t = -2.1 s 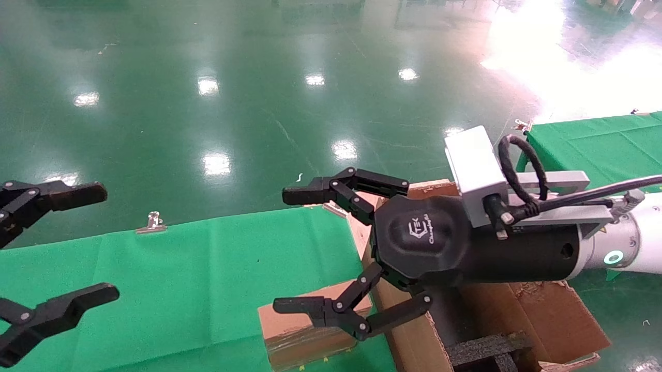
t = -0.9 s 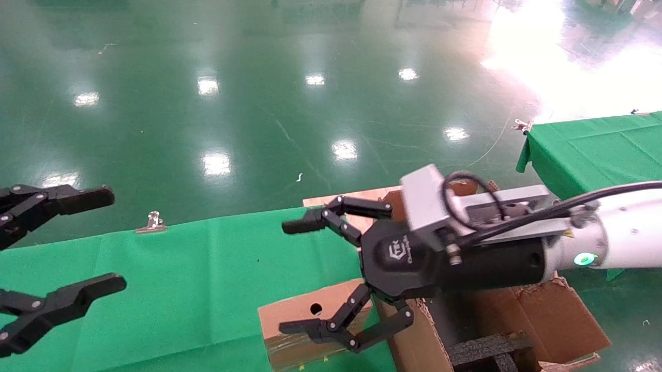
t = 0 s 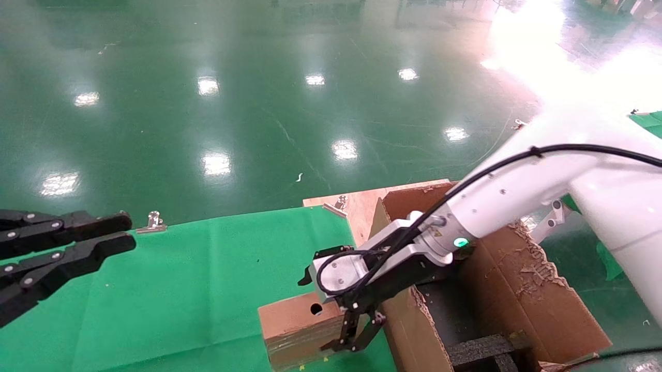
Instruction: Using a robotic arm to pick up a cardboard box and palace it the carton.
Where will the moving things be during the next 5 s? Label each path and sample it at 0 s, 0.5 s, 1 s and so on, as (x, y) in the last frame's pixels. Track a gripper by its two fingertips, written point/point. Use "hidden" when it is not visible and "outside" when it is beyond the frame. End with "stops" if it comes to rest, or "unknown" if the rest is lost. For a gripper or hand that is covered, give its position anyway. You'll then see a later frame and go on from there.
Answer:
small cardboard box with hole: (314, 323) (314, 323) (314, 323) (315, 280) (316, 225) (317, 170) (386, 181) (472, 208) (504, 220) (514, 238) (520, 248)
robot's left gripper: (46, 263)/(42, 238) (46, 253)/(45, 246) (46, 257)/(44, 242) (41, 277)/(35, 227) (27, 301)/(18, 214) (20, 310)/(11, 211) stops
robot's right gripper: (321, 344)/(304, 292) (334, 331)/(311, 286) (333, 330)/(311, 287) (327, 326)/(311, 295) (319, 295)/(312, 281) (327, 192)/(322, 181) (388, 160)/(386, 150) (496, 188)/(495, 179) (521, 220)/(520, 211) (523, 231)/(526, 225) (524, 241)/(529, 238)

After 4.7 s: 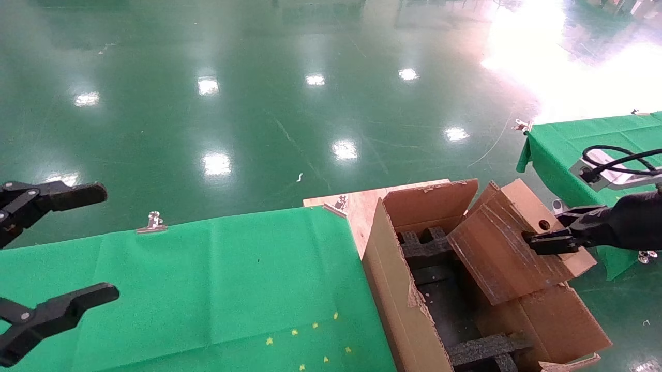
small cardboard box with hole: (520, 242) (519, 252) (525, 266) (530, 273) (518, 273) (510, 276) (501, 280) (493, 283) (490, 286) stops
robot's right gripper: (526, 234)/(530, 230) (521, 244)/(526, 241) (531, 254)/(536, 252) (534, 261)/(540, 260) (522, 260)/(528, 258) (508, 258)/(513, 257) (497, 267)/(502, 265) (488, 275)/(492, 274) (483, 279)/(488, 278) (485, 277)/(495, 273) (479, 249)/(499, 241)

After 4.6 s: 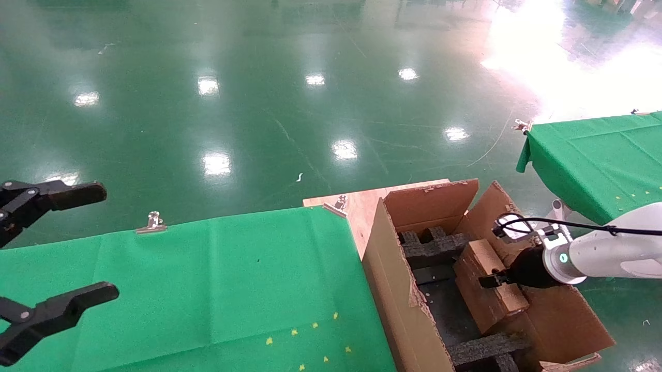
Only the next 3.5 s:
small cardboard box with hole: (490, 286) (486, 291) (482, 295) (478, 300) stops
robot's right gripper: (486, 276)/(497, 271) (472, 236)/(494, 226) (406, 182)/(432, 162) (386, 183)/(411, 159) (349, 198)/(372, 170) (308, 219)/(328, 181) (281, 245)/(296, 191) (281, 282)/(288, 202)

